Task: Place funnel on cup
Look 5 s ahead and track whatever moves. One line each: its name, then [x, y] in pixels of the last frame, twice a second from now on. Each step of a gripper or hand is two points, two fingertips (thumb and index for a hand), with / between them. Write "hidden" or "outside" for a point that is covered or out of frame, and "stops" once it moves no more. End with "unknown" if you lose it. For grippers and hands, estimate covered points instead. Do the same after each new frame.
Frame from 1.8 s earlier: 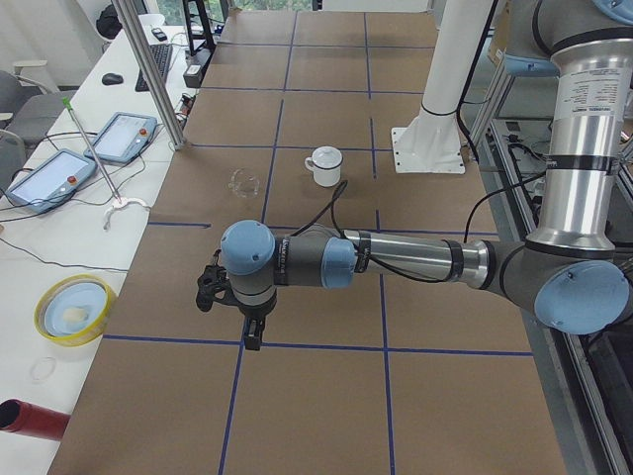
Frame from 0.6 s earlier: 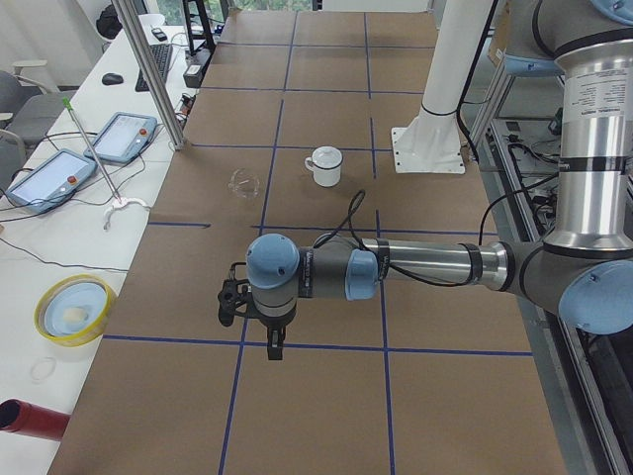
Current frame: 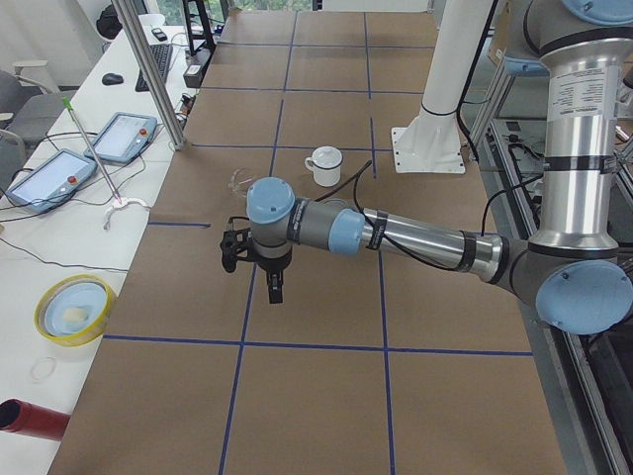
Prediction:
white round lid: [327, 156] [327, 156] [327, 156] [327, 156] [327, 156] [327, 156] [327, 156] [327, 156] [326, 155] [315, 146] [315, 168]
robot's left gripper: [277, 271]/[273, 241] [287, 204]/[274, 183] [312, 163]/[297, 149] [332, 153]/[317, 141] [336, 156]/[323, 145] [333, 159]/[321, 148] [332, 157]/[322, 148] [332, 157]/[323, 149] [331, 155]/[324, 149] [318, 141]/[312, 135] [319, 166]/[313, 160]

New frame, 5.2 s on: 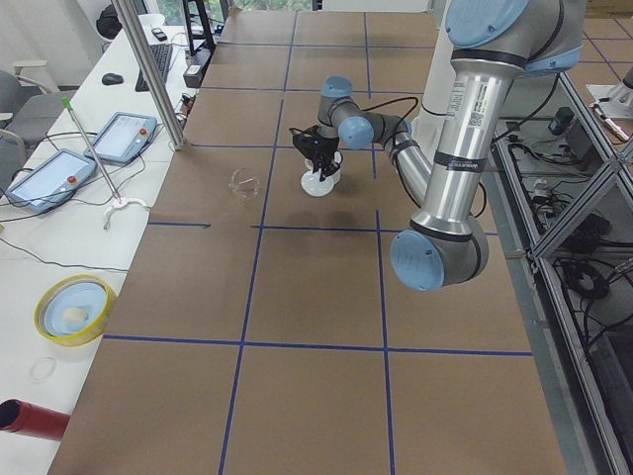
white round lid: [318, 183] [330, 197] [339, 208] stops
robot's left gripper: [322, 182]/[316, 176] [335, 201]/[329, 195] [342, 206]/[336, 200] [344, 206]/[330, 191] [311, 203]/[294, 185] [275, 187]/[256, 169] [250, 179]/[231, 162] [243, 180]/[223, 165] [247, 180]/[227, 166] [243, 180]/[226, 168] [239, 179]/[228, 172]

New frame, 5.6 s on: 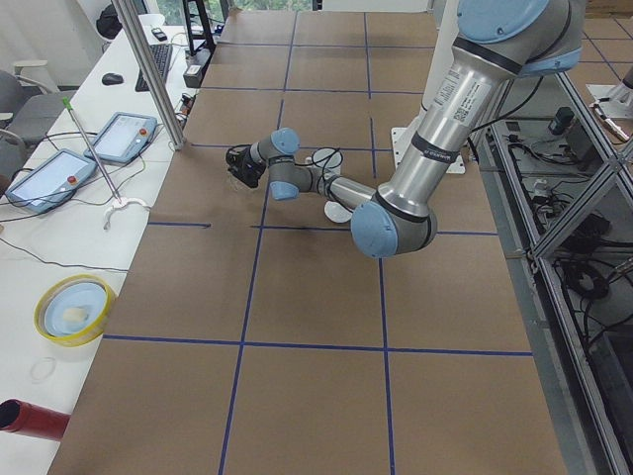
clear glass funnel: [243, 181] [274, 164] [304, 146] [322, 139] [326, 144] [328, 149] [328, 151] stops
human hand on the left: outside outside outside outside outside [27, 56]/[25, 63] [30, 48]/[34, 55] [32, 39]/[43, 48] [32, 39]/[46, 49] [31, 44]/[46, 54] [29, 48]/[46, 58]
human hand on the right: outside outside outside outside outside outside outside [22, 31]/[32, 42] [27, 34]/[34, 45] [34, 40]/[38, 50] [41, 45]/[41, 54]
robot's left gripper: [230, 167]/[229, 166] [249, 146]/[248, 145] [286, 136]/[285, 136] [319, 133]/[318, 133] [320, 138]/[319, 138] [317, 144]/[316, 144] [317, 146]/[317, 146] stops

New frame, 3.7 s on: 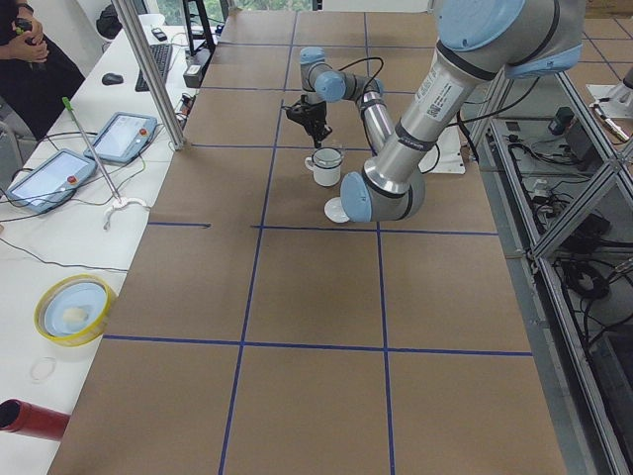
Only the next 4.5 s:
human hand on the left: [33, 36]/[46, 46] [31, 40]/[46, 50] [30, 45]/[46, 55] [29, 50]/[46, 60] [29, 37]/[40, 44] [14, 8]/[20, 13] outside outside outside outside
human hand on the right: [22, 31]/[32, 42] [29, 36]/[35, 46] [36, 42]/[39, 51] [44, 47]/[42, 56] [63, 82]/[67, 86] [60, 102]/[66, 106] stops
robot's left gripper: [318, 149]/[318, 149] [318, 149]/[317, 149] [316, 150]/[316, 149] [319, 150]/[311, 145] [290, 164]/[280, 149] [257, 225]/[256, 202] [248, 326]/[256, 292] [252, 368]/[260, 328] [257, 364]/[264, 324] [250, 365]/[260, 325]

